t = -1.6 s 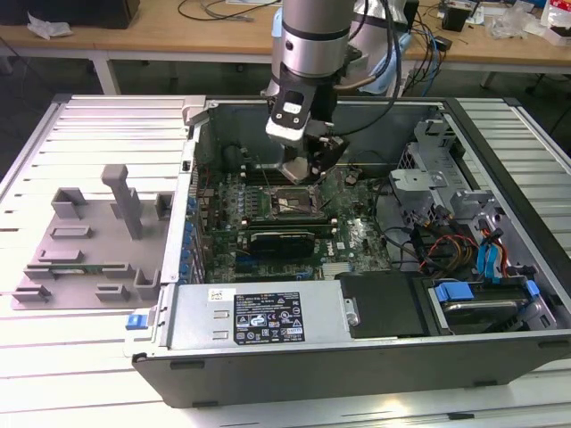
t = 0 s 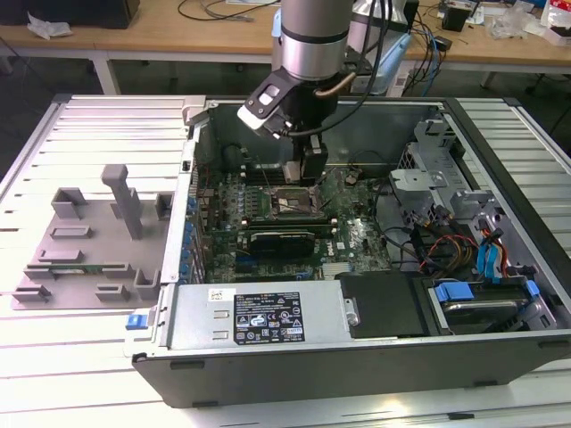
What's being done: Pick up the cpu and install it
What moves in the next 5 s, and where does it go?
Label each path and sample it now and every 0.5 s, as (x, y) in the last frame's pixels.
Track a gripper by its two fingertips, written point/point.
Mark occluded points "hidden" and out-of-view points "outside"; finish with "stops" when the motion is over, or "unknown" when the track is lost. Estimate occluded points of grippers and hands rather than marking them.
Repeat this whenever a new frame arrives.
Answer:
silver square CPU: (298, 173) (298, 175) (297, 177) (296, 181) (295, 184) (295, 188) (294, 190) (294, 193) (294, 196) stops
gripper: (306, 186)/(300, 166) (305, 189)/(301, 169) (305, 191)/(300, 171) (304, 195)/(300, 175) (303, 197)/(299, 177) (302, 201)/(298, 181) (302, 203)/(298, 183) (301, 206)/(297, 187) (300, 209)/(296, 190) stops

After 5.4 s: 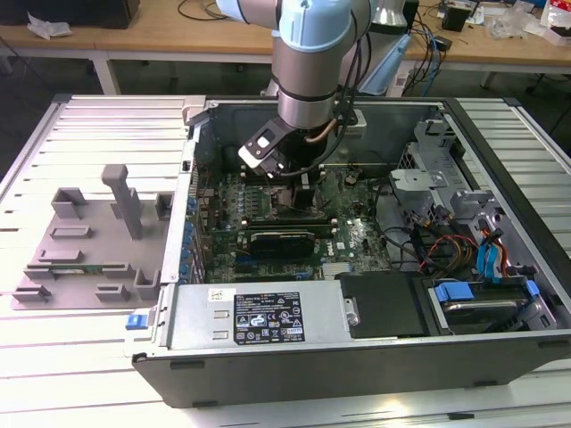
gripper: (297, 213)/(294, 194) (297, 213)/(295, 194) (297, 213)/(295, 194) (297, 213)/(294, 195) (297, 214)/(294, 195) (297, 215)/(294, 193) (297, 214)/(295, 192) (297, 210)/(295, 189) (297, 209)/(295, 190) (296, 201)/(296, 198) (295, 200)/(295, 200)

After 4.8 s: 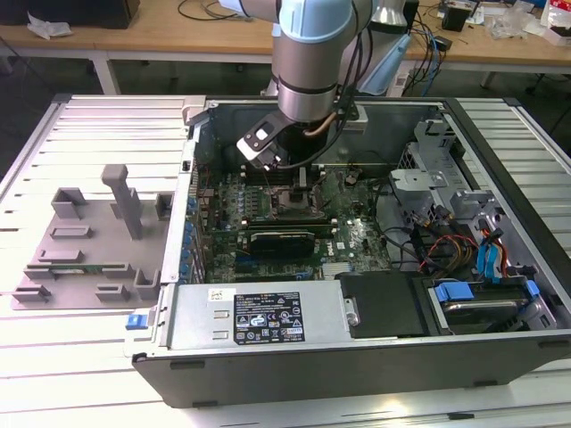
gripper: (296, 200)/(296, 199) (294, 201)/(294, 201) (294, 201)/(294, 201) (294, 200)/(294, 200) (294, 200)/(294, 200) (294, 198)/(294, 198) (296, 186)/(296, 186) (296, 182)/(296, 182) stops

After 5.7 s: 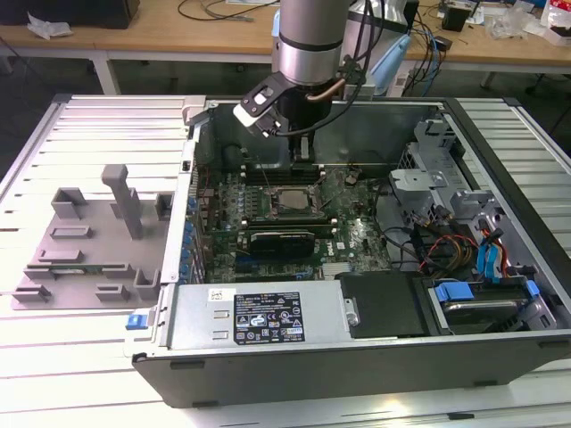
gripper: (296, 177)/(296, 177) (297, 173)/(297, 173) (297, 169)/(297, 169) (299, 169)/(299, 168) (305, 168)/(305, 168) (323, 168)/(323, 168) (336, 168)/(336, 168) (349, 171)/(349, 171) (353, 177)/(353, 177) (352, 182)/(352, 182) (352, 184)/(352, 184)

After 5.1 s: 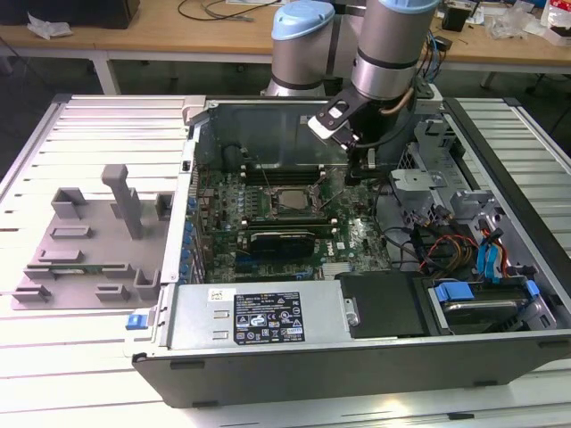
metal CPU socket load plate: (318, 192) (317, 190) (316, 189) (313, 188) (302, 195) (294, 200) stops
gripper: (351, 184)/(351, 184) (345, 183)/(345, 183) (340, 182)/(340, 182) (333, 181)/(333, 181) (318, 180)/(318, 180) (304, 181)/(304, 181) (300, 182)/(300, 182) (297, 185)/(297, 184) stops

